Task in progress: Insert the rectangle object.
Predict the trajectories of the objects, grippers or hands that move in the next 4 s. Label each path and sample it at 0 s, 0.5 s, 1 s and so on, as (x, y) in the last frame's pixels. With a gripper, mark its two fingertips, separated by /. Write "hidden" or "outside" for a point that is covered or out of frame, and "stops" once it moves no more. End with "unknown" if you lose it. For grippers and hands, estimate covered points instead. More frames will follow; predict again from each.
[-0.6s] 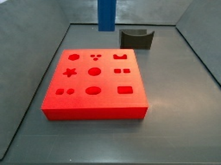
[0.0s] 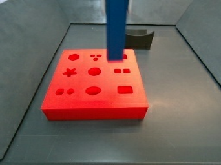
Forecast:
blue rectangular peg: (116, 27) (121, 38) (127, 49) (128, 58) (129, 67) (130, 76) (132, 86) stops
red block with shaped holes: (96, 84) (96, 84) (96, 84) (96, 84) (96, 85) (96, 86) (98, 90) stops
robot gripper: (105, 16)/(128, 15) (110, 32)/(133, 32) (116, 49)/(138, 48) (118, 60)/(139, 59) (119, 70)/(139, 69) (120, 79)/(139, 79) (122, 91)/(142, 89) stops

